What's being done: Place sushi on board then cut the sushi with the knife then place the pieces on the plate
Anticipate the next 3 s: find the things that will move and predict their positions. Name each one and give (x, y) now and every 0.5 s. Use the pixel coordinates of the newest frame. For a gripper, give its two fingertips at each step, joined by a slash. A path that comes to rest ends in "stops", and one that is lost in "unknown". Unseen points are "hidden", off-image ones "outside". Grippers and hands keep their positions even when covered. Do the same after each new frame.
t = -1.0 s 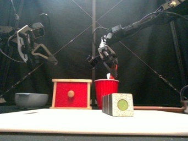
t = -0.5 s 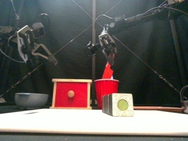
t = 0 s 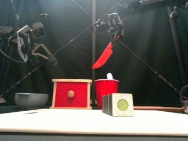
red plastic knife: (106, 54) (106, 40) (115, 50) (115, 57) (112, 60) (111, 62) (112, 62)
left gripper: (57, 63)/(55, 65) (58, 60)/(57, 62) (62, 49)/(60, 52) (67, 32)/(70, 49) (81, 48)/(79, 62) (89, 58)/(86, 70) (92, 62)/(89, 74)
right gripper: (114, 46)/(112, 44) (119, 33)/(118, 32) (131, 46)/(130, 44) (135, 53)/(133, 51) (132, 57)/(131, 55) (131, 59)/(130, 57) (132, 59)/(131, 57)

